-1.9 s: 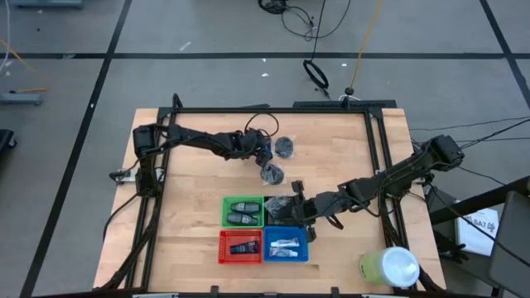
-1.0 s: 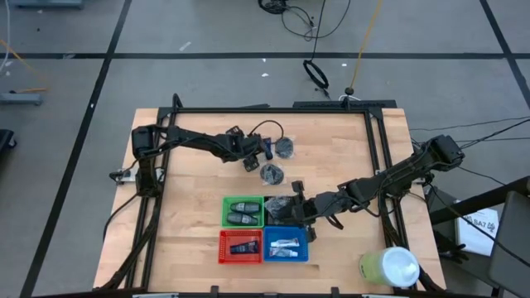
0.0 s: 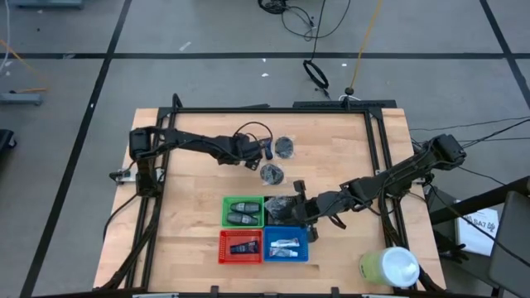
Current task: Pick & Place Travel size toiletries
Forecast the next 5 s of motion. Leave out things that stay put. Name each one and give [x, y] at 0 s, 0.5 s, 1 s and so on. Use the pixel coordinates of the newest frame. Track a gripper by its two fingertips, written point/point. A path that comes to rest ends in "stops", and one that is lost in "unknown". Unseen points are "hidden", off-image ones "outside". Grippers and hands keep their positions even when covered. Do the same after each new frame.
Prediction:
white toothpaste tube: [245, 156] [245, 156] [245, 156] [247, 163] [249, 173] [250, 180] [250, 186] [252, 191] [259, 191] [267, 190] [274, 195]
robot's left gripper: [231, 151]/[246, 158] [236, 146]/[249, 157] [235, 152]/[246, 161] [239, 154]/[240, 155] [248, 159]/[248, 159] [251, 168]/[251, 168] [251, 192]/[251, 193] [263, 196]/[263, 197] [275, 195]/[275, 196] [276, 193]/[276, 194] [277, 184]/[276, 192]
robot's right gripper: [281, 219]/[280, 211] [282, 219]/[280, 211] [282, 219]/[280, 211] [282, 219]/[280, 211] [285, 216]/[283, 208] [282, 211]/[281, 203] [276, 194]/[276, 186] [272, 198]/[272, 180] [272, 198]/[272, 181] [272, 192]/[272, 185] [271, 190]/[271, 188]

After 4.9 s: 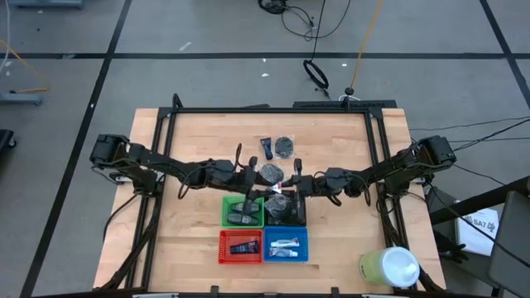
white toothpaste tube: [272, 190] [279, 215] [289, 237] [293, 242] [291, 247] [290, 252] stops
robot's left gripper: [277, 186]/[276, 192] [259, 166]/[259, 185] [253, 160]/[256, 179] [253, 162]/[256, 178] [253, 162]/[256, 178] [253, 162]/[256, 178] [253, 163]/[256, 178] [248, 153]/[255, 166] [255, 154]/[263, 162] [261, 142]/[271, 150] [252, 144]/[263, 151]
robot's right gripper: [271, 189]/[271, 188] [274, 206]/[274, 204] [286, 243]/[286, 242] [290, 245]/[289, 242] [291, 249]/[288, 239] [291, 251]/[287, 238] [297, 263]/[292, 252] [294, 254]/[289, 243] [291, 229]/[289, 218] stops

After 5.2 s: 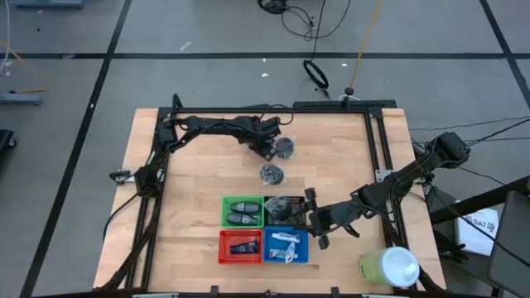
dark blue tube: hidden hidden hidden hidden hidden [244, 203] [245, 228] [246, 242] stops
robot's left gripper: [253, 143]/[262, 151] [257, 148]/[260, 152] [260, 143]/[263, 148] [241, 157]/[244, 162] [244, 190]/[243, 197] [239, 207]/[237, 213] [233, 234]/[233, 240] [234, 244]/[233, 251] [235, 242]/[234, 251] [238, 232]/[234, 250] [239, 204]/[233, 224]
robot's right gripper: [293, 227]/[290, 217] [293, 227]/[290, 217] [293, 227]/[291, 217] [292, 226]/[290, 216] [291, 223]/[289, 213] [291, 223]/[289, 213] [290, 222]/[289, 212] [290, 223]/[289, 212] [291, 223]/[290, 212] [290, 222]/[289, 212] [288, 213]/[288, 203]

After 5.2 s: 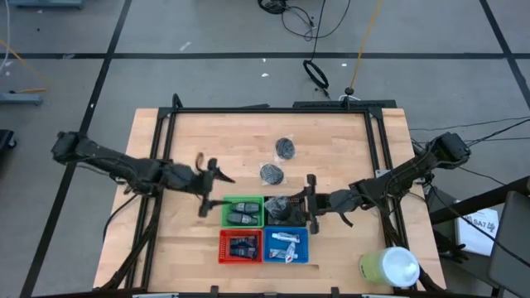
plastic-wrapped black disc: [285, 148] [285, 148] [285, 148] [285, 148] [285, 148] [284, 146] [283, 154] [286, 183] [285, 202] [283, 207] [283, 211]
robot's left gripper: [237, 185]/[233, 204] [227, 172]/[223, 190] [227, 161]/[226, 178] [225, 153]/[227, 171] stops
robot's right gripper: [287, 209]/[286, 198] [286, 167]/[289, 156] [285, 144]/[290, 134] [282, 143]/[285, 134] [283, 142]/[285, 137] [283, 138]/[283, 138] [279, 140]/[279, 140] [282, 173]/[282, 173] [280, 192]/[280, 192] [282, 194]/[282, 194] [280, 204]/[280, 204]

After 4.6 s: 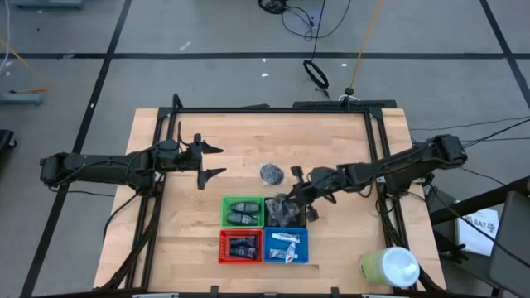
robot's right gripper: [281, 199]/[281, 199] [280, 204]/[280, 204] [281, 206]/[280, 201] [280, 206]/[278, 198] [288, 218]/[286, 211] [280, 203]/[278, 195] [274, 163]/[277, 150] [275, 168]/[278, 157] [275, 171]/[278, 162] [277, 169]/[278, 166] [276, 164]/[276, 164]

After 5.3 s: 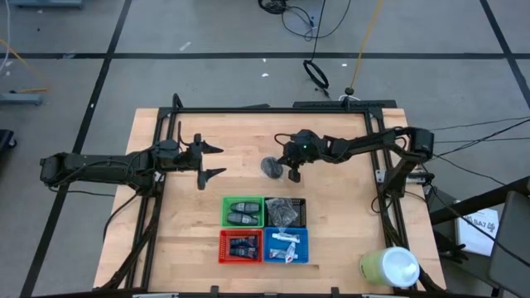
plastic-wrapped black disc: [272, 167] [271, 168] [274, 180] [279, 200] [282, 205] [284, 210] stops
robot's right gripper: [275, 160]/[275, 160] [275, 162]/[275, 162] [278, 171]/[278, 171] [284, 190]/[284, 190] [294, 203]/[294, 203] [294, 203]/[294, 203] [291, 207]/[291, 207] [289, 206]/[289, 204] [291, 218]/[288, 212] [289, 217]/[288, 214] [292, 209]/[290, 205]

